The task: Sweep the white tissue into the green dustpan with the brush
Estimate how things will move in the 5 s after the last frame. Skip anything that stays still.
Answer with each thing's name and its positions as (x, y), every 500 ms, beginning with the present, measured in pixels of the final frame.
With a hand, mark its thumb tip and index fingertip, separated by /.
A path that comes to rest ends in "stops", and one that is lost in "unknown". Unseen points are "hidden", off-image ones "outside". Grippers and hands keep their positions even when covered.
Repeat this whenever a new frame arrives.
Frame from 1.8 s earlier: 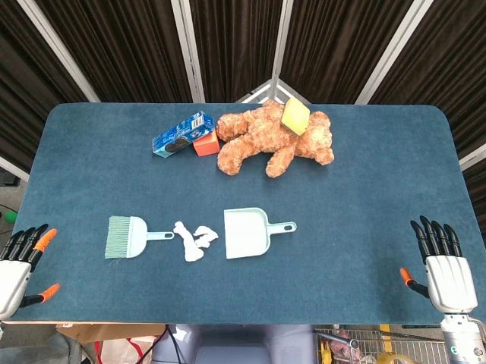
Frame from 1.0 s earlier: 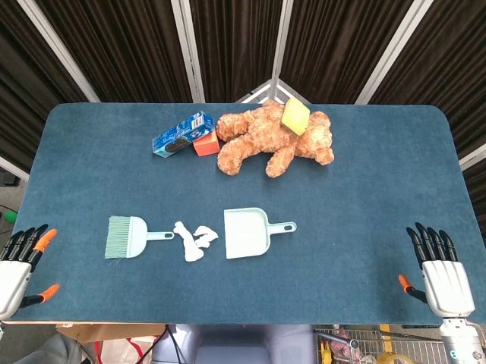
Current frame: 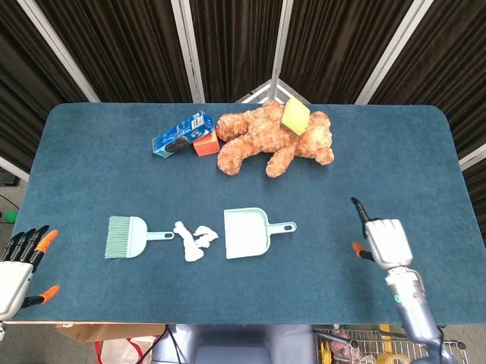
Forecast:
green hand brush: (134, 237) (134, 237) (134, 237) (134, 237) (134, 237) (134, 237) (134, 237) (134, 237) (134, 237) (134, 237) (160, 227)
green dustpan: (253, 232) (253, 232) (253, 232) (253, 232) (252, 231) (253, 231) (255, 230) (259, 227) stops
left robot hand: (58, 286)/(57, 231) (59, 287)/(58, 231) (58, 287)/(56, 231) (58, 287)/(56, 231) (59, 287)/(58, 231) (86, 262)/(88, 222) (114, 242)/(119, 216) (142, 240)/(145, 224) (155, 243)/(158, 229) (156, 242)/(158, 232) (175, 231)/(175, 220)
right robot hand: (354, 243)/(352, 198) (318, 234)/(315, 215) (300, 235)/(297, 216) (290, 237)/(288, 220) (289, 236)/(286, 223) (290, 235)/(288, 222) (292, 234)/(290, 221) (296, 231)/(294, 219) stops

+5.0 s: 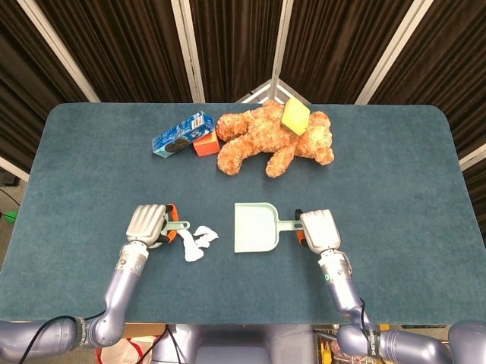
green hand brush: (160, 227) (172, 232) (191, 233) (211, 232) (228, 222) (226, 207) (204, 212) (218, 224) (248, 226) (259, 221) (234, 205)
green dustpan: (263, 227) (261, 230) (262, 229) (265, 229) (269, 228) (270, 229) (269, 231) (270, 232) stops
long white tissue piece: (188, 243) (189, 243) (196, 242) (205, 241) (223, 235) (232, 228) (226, 230) (230, 230) (249, 231) (263, 233) (258, 235)
small white tissue piece: (206, 236) (206, 236) hidden hidden hidden (245, 229) (244, 232) (246, 233) (262, 233) (276, 234) (274, 236)
left robot hand: (175, 231)/(175, 220) (186, 234)/(187, 223) (206, 234)/(206, 223) (225, 233)/(225, 222) (240, 223)/(239, 212) (233, 210)/(232, 197) (213, 216)/(213, 204) (228, 229)/(228, 217) (257, 233)/(257, 221) (266, 229)/(266, 217) (239, 214)/(239, 203)
right robot hand: (299, 231)/(297, 219) (298, 233)/(295, 221) (299, 232)/(296, 220) (301, 232)/(298, 220) (305, 231)/(302, 219) (306, 232)/(303, 219) (305, 234)/(302, 221) (306, 235)/(303, 222) (309, 234)/(306, 220) (310, 234)/(307, 219) (309, 236)/(304, 212)

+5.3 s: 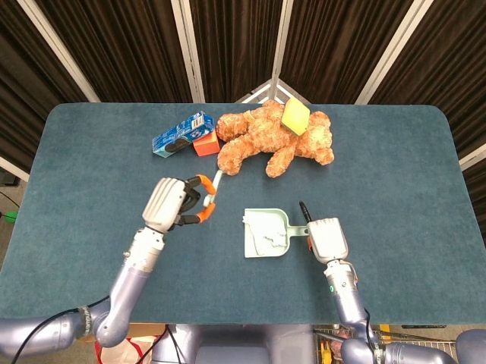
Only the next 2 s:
green hand brush: (209, 195) (200, 219) (205, 249) stops
left robot hand: (213, 204)/(213, 193) (188, 198)/(180, 205) (161, 206)/(157, 208) (124, 244)/(126, 212) (96, 281)/(99, 224)
right robot hand: (309, 237)/(301, 202) (315, 236)/(307, 201) (325, 234)/(318, 199) (347, 240)/(344, 202) (369, 252)/(371, 208)

